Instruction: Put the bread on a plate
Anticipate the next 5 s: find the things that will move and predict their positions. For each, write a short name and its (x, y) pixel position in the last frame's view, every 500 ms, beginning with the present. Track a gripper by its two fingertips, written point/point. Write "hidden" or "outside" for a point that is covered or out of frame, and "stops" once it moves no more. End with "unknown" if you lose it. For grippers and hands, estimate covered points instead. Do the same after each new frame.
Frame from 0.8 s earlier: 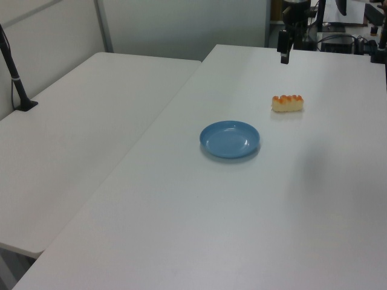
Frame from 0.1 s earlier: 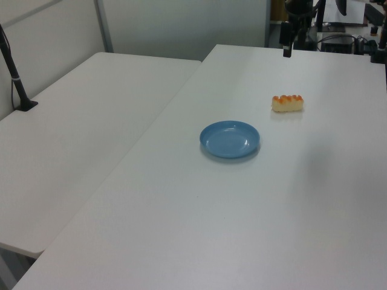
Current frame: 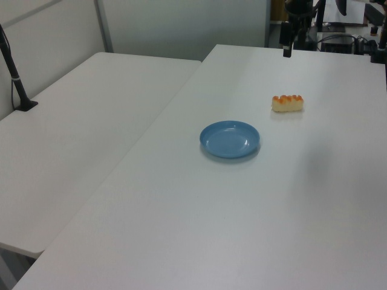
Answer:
bread roll: (287, 103) (287, 103) (287, 103) (287, 103) (286, 103) (271, 93) (242, 110) (233, 128) (229, 140) stops
gripper: (301, 46)/(288, 57) (295, 55)/(285, 67) (288, 71)/(280, 82) (288, 87)/(286, 99) (288, 102)/(288, 112) (276, 94)/(275, 99) (243, 111)/(241, 117) (234, 136)/(230, 144) (234, 121)/(223, 136) (267, 65)/(253, 77) (294, 45)/(282, 57)

